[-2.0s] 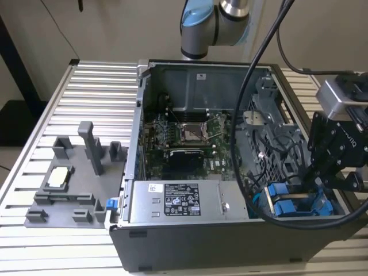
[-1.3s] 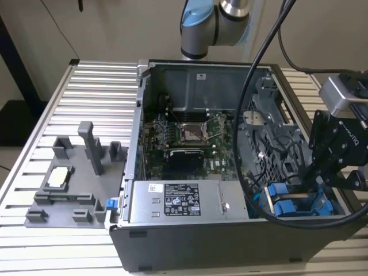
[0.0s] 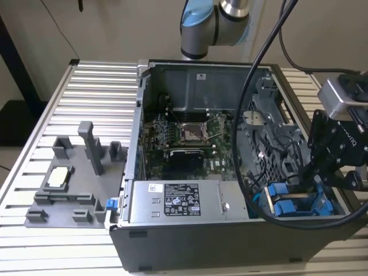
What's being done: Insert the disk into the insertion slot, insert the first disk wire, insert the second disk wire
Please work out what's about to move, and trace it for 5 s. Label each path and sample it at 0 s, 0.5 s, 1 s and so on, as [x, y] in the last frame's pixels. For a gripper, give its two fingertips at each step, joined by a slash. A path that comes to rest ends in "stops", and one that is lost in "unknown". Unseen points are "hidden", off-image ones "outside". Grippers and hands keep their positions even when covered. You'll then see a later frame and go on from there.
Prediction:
gripper: [301, 174]/[303, 178] [302, 175]/[304, 179] [303, 176]/[304, 180] [302, 176]/[304, 180] [302, 178]/[303, 182] [301, 179]/[303, 183] [304, 172]/[307, 182] [308, 166]/[312, 176] [312, 160]/[315, 170] [313, 158]/[317, 168] [313, 157]/[316, 168]

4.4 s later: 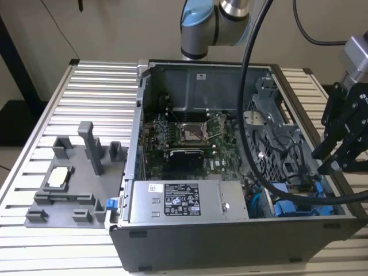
gripper: [313, 158]/[317, 168] [313, 158]/[317, 168] [309, 156]/[313, 166] [306, 156]/[310, 166] [305, 155]/[309, 165] [301, 153]/[305, 164] [296, 151]/[300, 162] [288, 149]/[292, 160] [284, 147]/[287, 157] stops

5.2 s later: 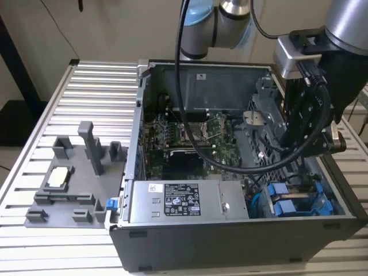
gripper: [281, 149]/[285, 159] [279, 150]/[283, 159] [278, 150]/[282, 160] [275, 150]/[279, 160] [275, 150]/[279, 160] [273, 150]/[277, 159] [273, 150]/[277, 160] [274, 154]/[276, 159] [274, 155]/[276, 159] stops

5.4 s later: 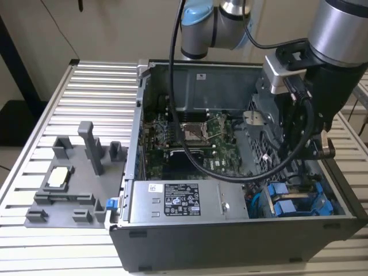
black disk cable with white tag: [269, 148] [271, 151] [274, 154] [276, 156] stops
gripper: [280, 158]/[281, 161] [284, 162]/[285, 164] [287, 166]/[289, 169] [291, 172]/[292, 174] [291, 174]/[292, 176] [290, 174]/[291, 177] [290, 174]/[291, 177] [289, 176]/[290, 178] stops

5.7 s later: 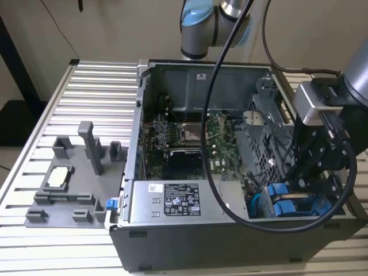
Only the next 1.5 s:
gripper: [286, 175]/[288, 181] [286, 172]/[288, 178] [288, 168]/[290, 174] [292, 161]/[295, 168]

